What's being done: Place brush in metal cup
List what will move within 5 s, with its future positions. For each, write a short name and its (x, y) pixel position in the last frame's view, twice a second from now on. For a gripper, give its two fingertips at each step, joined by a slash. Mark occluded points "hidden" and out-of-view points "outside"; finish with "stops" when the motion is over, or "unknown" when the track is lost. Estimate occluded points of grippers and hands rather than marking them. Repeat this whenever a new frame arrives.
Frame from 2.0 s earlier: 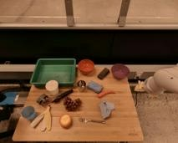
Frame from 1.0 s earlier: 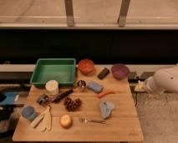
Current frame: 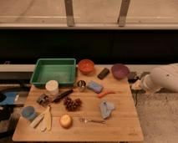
robot's right gripper: (134, 87)/(149, 92) (121, 83)/(135, 87) (99, 85)/(113, 85) (89, 91)/(102, 88) (89, 90)/(103, 87) (78, 87)/(90, 82) (69, 89)/(78, 82) (66, 91)/(75, 83) (56, 95)/(64, 87) (55, 97)/(62, 89) (60, 95)/(66, 87)

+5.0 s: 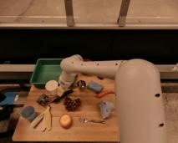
white paper cup: (52, 88) (52, 88) (52, 88) (52, 88) (52, 88) (52, 88) (52, 88) (54, 88) (55, 88) (55, 88) (56, 88)
robot's right gripper: (60, 95)/(66, 87) (60, 95)/(66, 88) (58, 98)/(68, 87) (57, 101)/(66, 90) (55, 102)/(64, 91) (57, 101)/(63, 93) (58, 100)/(63, 94) (58, 101)/(63, 95) (57, 102)/(65, 92) (57, 107)/(66, 96) (56, 115)/(66, 101)

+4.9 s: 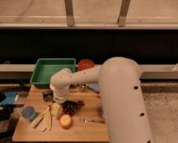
black-handled brush: (56, 100) (56, 100) (56, 101) (56, 101) (56, 101) (58, 97) (58, 95) (55, 92) (51, 89) (54, 76) (65, 72)
bunch of dark red grapes: (72, 108) (72, 108) (72, 108) (71, 111) (71, 114) stops
round orange fruit: (66, 121) (66, 122) (66, 122) (65, 126) (64, 130) (63, 131) stops
white paper cup: (56, 88) (56, 88) (56, 88) (57, 88) (57, 88) (59, 88) (60, 88) stops
robot's right gripper: (57, 114)/(67, 101) (57, 114)/(66, 101) (58, 112)/(66, 102) (61, 108)/(63, 105) (61, 104)/(62, 103) (63, 100)/(63, 99) (63, 97)/(64, 96) (60, 95)/(61, 94) (55, 91)/(56, 90) (58, 79)/(59, 78) (72, 72)/(73, 72)

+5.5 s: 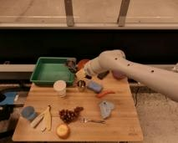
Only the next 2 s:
black-handled brush: (77, 70) (82, 75) (84, 77) (88, 81) (90, 83)
robot's right gripper: (81, 73)/(82, 72) (86, 78)/(87, 77) (87, 79)/(88, 79) (92, 83)/(93, 82) (93, 86)/(94, 85)

